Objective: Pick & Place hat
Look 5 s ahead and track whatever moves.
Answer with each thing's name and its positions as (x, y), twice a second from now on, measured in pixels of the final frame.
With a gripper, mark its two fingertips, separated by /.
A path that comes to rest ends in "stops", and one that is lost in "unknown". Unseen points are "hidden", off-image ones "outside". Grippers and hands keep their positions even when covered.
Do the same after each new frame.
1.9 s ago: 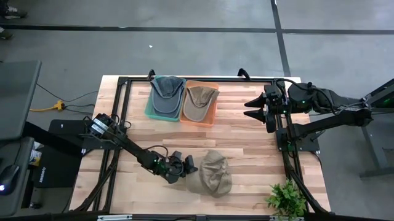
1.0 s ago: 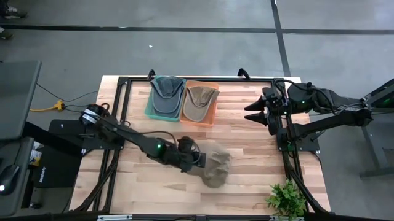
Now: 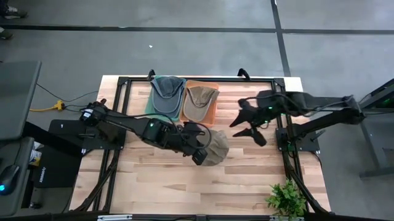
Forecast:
tan baseball cap: (209, 147) (207, 148) (205, 149) (205, 148) (206, 147) (205, 145) (205, 143) (205, 142) (205, 141) (206, 140) (209, 128)
robot's left gripper: (204, 145)/(204, 145) (201, 147)/(201, 147) (200, 147)/(200, 147) (199, 147)/(199, 147) (201, 145)/(201, 145) (201, 146)/(201, 146) (199, 144)/(201, 147) (193, 143)/(200, 152) (176, 128)/(185, 135) (167, 123)/(177, 129) (176, 128)/(184, 134)
robot's right gripper: (234, 136)/(231, 127) (223, 136)/(219, 129) (216, 138)/(212, 129) (213, 145)/(207, 136) (212, 148)/(207, 142) (209, 144)/(209, 144) (208, 144)/(208, 144) (208, 144)/(208, 144) (209, 143)/(208, 143) (213, 140)/(213, 140) (219, 132)/(219, 132)

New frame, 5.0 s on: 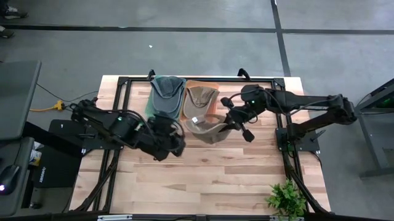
tan baseball cap: (209, 128) (211, 120) (209, 104) (198, 94) (198, 81) (199, 85) (201, 92) (198, 97) (198, 98) stops
robot's left gripper: (176, 128)/(184, 134) (193, 136)/(196, 139) (174, 123)/(173, 124) (157, 120)/(155, 121) (153, 123)/(152, 123) (153, 123)/(152, 124) (155, 124)/(153, 125) (157, 128)/(156, 128) stops
robot's right gripper: (219, 132)/(219, 132) (221, 125)/(221, 125) (218, 113)/(218, 113) (210, 102)/(210, 102) (207, 90)/(207, 90) (205, 90)/(205, 90) (208, 96)/(208, 96) (205, 102)/(205, 102) (205, 105)/(205, 104) (205, 106)/(203, 104) (211, 107)/(207, 102)

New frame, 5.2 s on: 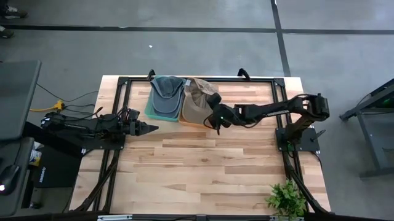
robot's left gripper: (158, 129)/(158, 129) (158, 129)/(158, 129) (158, 127)/(158, 127) (157, 121)/(157, 122) (155, 120)/(154, 122) (152, 120)/(151, 122) (152, 119)/(151, 121) (150, 117)/(148, 119) (150, 118)/(149, 119) stops
robot's right gripper: (211, 109)/(208, 103) (220, 112)/(220, 104) (220, 122)/(223, 113) (221, 124)/(222, 119) (235, 115)/(235, 115) (246, 111)/(246, 111) (248, 110)/(248, 110) (250, 109)/(250, 109) stops

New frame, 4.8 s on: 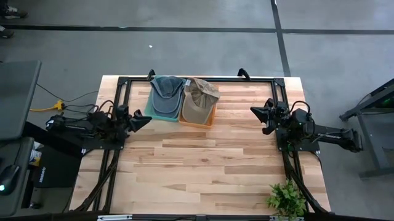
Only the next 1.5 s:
robot's left gripper: (151, 119)/(150, 121) (154, 122)/(153, 124) (156, 125)/(155, 127) (156, 125)/(155, 127)

